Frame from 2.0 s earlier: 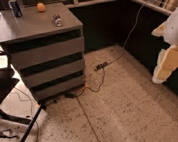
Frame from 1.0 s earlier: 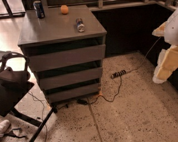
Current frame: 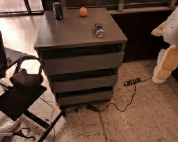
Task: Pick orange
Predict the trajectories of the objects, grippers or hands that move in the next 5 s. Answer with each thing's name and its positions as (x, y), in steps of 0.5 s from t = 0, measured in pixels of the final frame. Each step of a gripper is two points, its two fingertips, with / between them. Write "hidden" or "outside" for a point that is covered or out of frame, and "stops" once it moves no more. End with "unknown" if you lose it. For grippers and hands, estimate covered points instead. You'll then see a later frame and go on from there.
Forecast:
orange: (83, 12) (83, 15) (83, 19) (98, 23) (104, 27) (106, 32) (106, 34) stops
robot gripper: (156, 81)/(152, 33) (156, 81)/(153, 33) (157, 81)/(153, 33) (156, 81)/(153, 33) (157, 81)/(153, 33) (157, 81)/(153, 33) (155, 78)/(154, 32) (150, 72)/(155, 30) (135, 59)/(155, 28) (125, 57)/(156, 37) (120, 57)/(157, 45)

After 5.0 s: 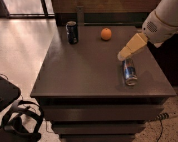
robot gripper: (120, 57)/(157, 45) (121, 54)/(160, 48) (121, 51)/(163, 50) (120, 49)/(163, 53) (116, 48)/(160, 51) (113, 44)/(154, 42) (111, 36)/(147, 32) (111, 34)/(146, 30) (110, 33)/(143, 27) (107, 30)/(137, 25) (101, 26)/(128, 20)

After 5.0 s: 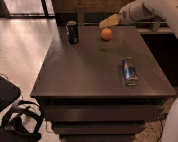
robot gripper: (101, 26)/(128, 20) (97, 26)/(123, 20) (93, 29)/(118, 21) (91, 31)/(115, 23) (93, 34)/(116, 25) (95, 36)/(116, 27) (96, 36)/(114, 28) (97, 37)/(109, 30) (98, 37)/(108, 31) stops

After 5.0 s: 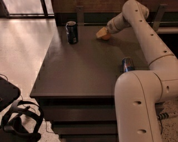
orange: (106, 34) (106, 34) (106, 34) (106, 34) (106, 34) (106, 34) (106, 34) (106, 34) (106, 34) (107, 31) (110, 23)
robot gripper: (98, 37)/(107, 31) (98, 37)/(107, 31) (98, 37)/(107, 31) (98, 37)/(107, 31) (98, 37)/(107, 31) (98, 37)/(107, 31) (98, 37)/(107, 31) (98, 37)/(107, 31) (98, 37)/(107, 31) (99, 34)/(109, 28) (102, 25)/(112, 20)

